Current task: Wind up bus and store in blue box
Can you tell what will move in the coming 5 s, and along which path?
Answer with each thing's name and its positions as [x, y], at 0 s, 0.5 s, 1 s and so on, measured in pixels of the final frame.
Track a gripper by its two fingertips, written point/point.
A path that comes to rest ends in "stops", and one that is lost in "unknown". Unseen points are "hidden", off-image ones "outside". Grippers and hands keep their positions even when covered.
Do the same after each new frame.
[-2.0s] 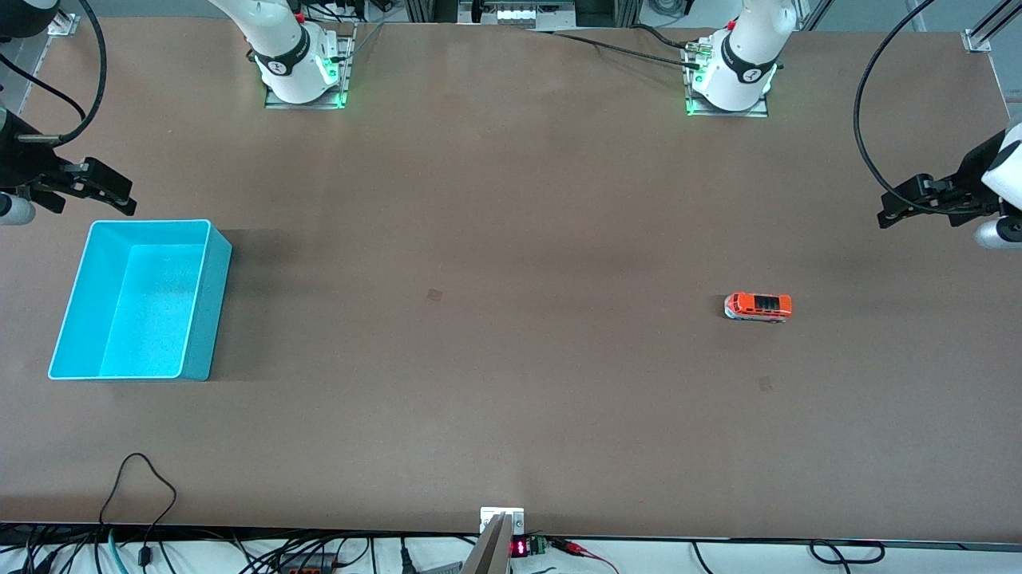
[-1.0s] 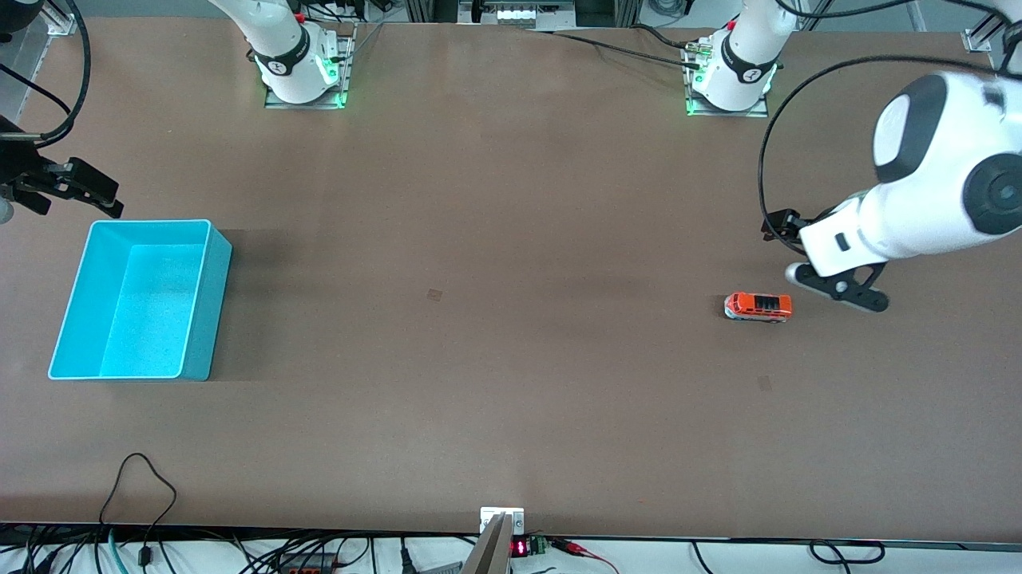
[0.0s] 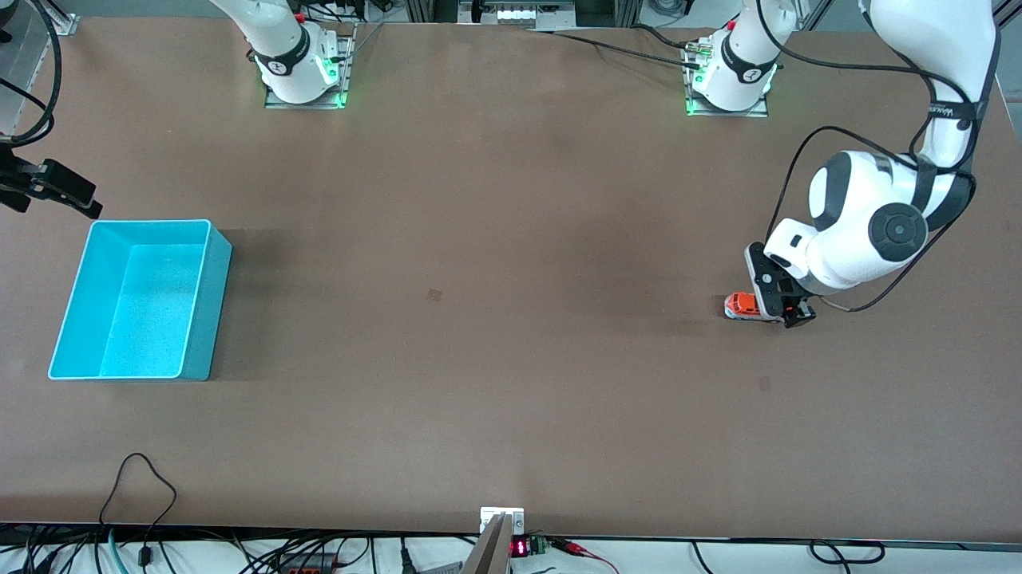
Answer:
orange toy bus: [757, 306] [757, 306] [757, 306] [757, 306] [758, 303] [759, 303] [767, 303] [787, 303] [819, 300] [839, 298] [819, 296]
robot's left gripper: [761, 269]/[774, 313] [766, 281]/[774, 323] [760, 279]/[765, 320] [756, 280]/[761, 319] [755, 285]/[758, 314] [757, 289]/[759, 312] [757, 289]/[760, 312] [783, 289]/[787, 312] [819, 287]/[822, 309] [839, 287]/[841, 310] [859, 270]/[858, 312]

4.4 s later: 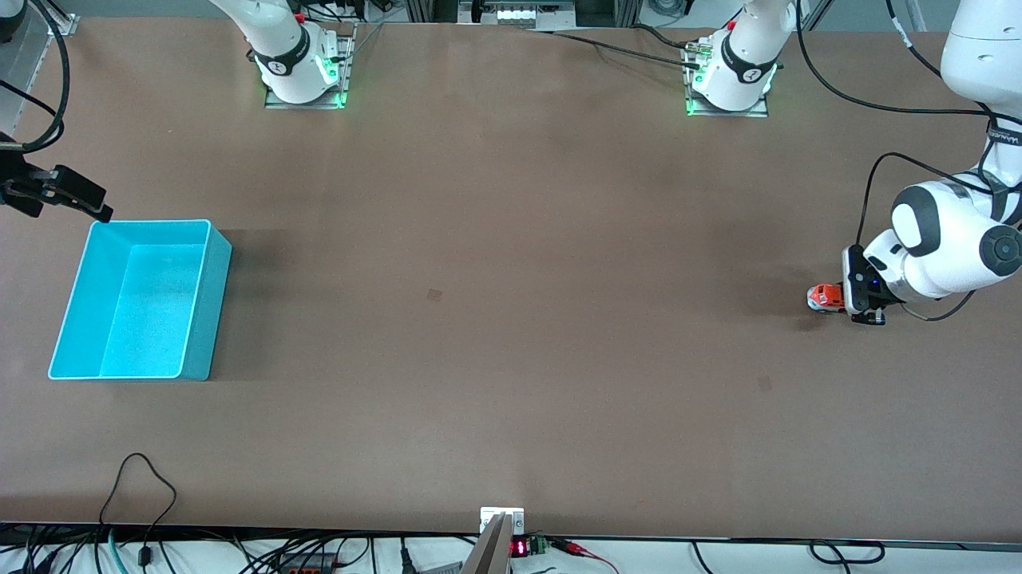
orange toy bus: [840, 298] [830, 297] [724, 288] [618, 279] [439, 265] [278, 252] [255, 250] stops
robot's left gripper: [839, 287]/[841, 310] [855, 270]/[854, 312] [864, 265]/[860, 311] [819, 263]/[824, 310] [778, 273]/[794, 320] [787, 289]/[815, 334] [808, 306]/[858, 336] [860, 294]/[920, 300] [885, 259]/[947, 257] [877, 244]/[937, 243] [873, 242]/[933, 241]
robot's right gripper: [42, 212]/[106, 217] [43, 212]/[107, 218] [45, 213]/[108, 219] [49, 214]/[111, 219] [55, 216]/[116, 221] [84, 229]/[144, 232] [106, 234]/[164, 235] [161, 242]/[217, 238] [194, 248]/[246, 240] [225, 241]/[268, 220] [230, 248]/[258, 213]

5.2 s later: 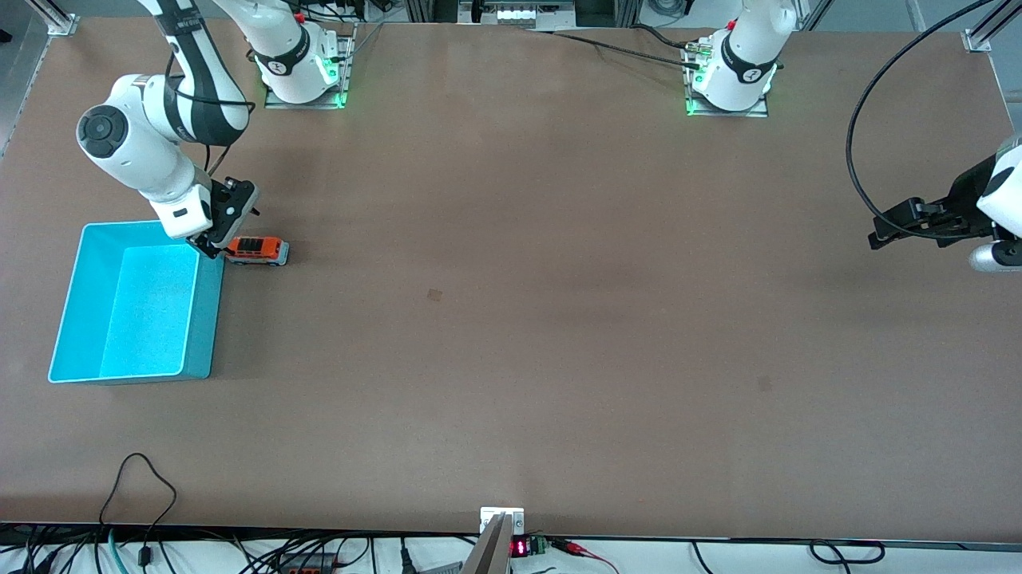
orange toy bus: [255, 250] [255, 250] [257, 252] [271, 263] [276, 275] [221, 290] [156, 292] [144, 282] [160, 281] stops
robot's right gripper: [230, 252]/[252, 216] [243, 266]/[255, 229] [248, 269]/[259, 233] [250, 265]/[258, 245] [272, 282]/[293, 267] [210, 290]/[237, 282] [140, 293]/[166, 293] [135, 285]/[159, 286] [151, 282]/[174, 282] [127, 286]/[168, 286] [76, 272]/[126, 269]

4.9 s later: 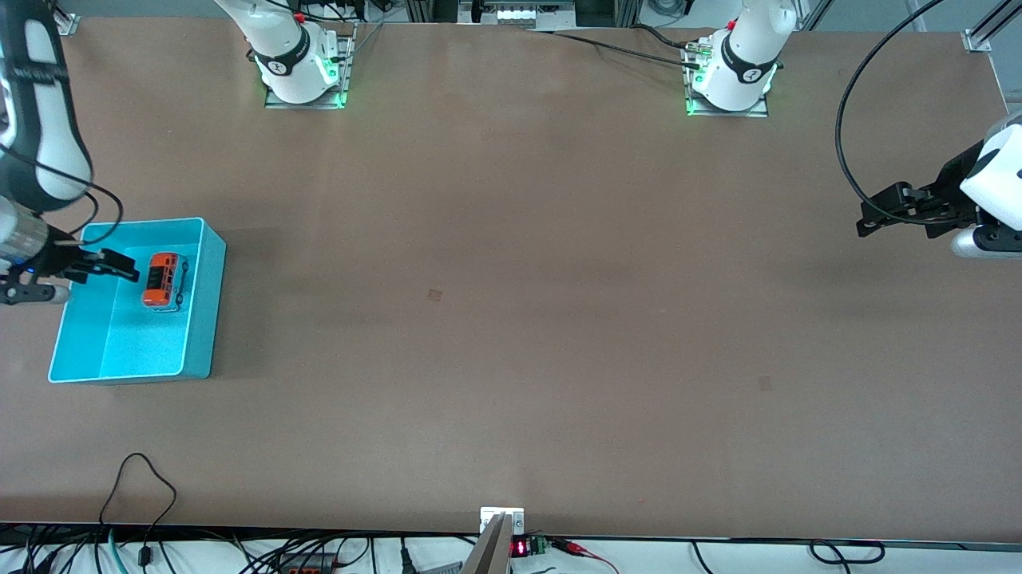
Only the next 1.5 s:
robot's right gripper: [89, 279]/[136, 278] [48, 244]/[105, 238] [33, 224]/[96, 218] [45, 223]/[107, 217]

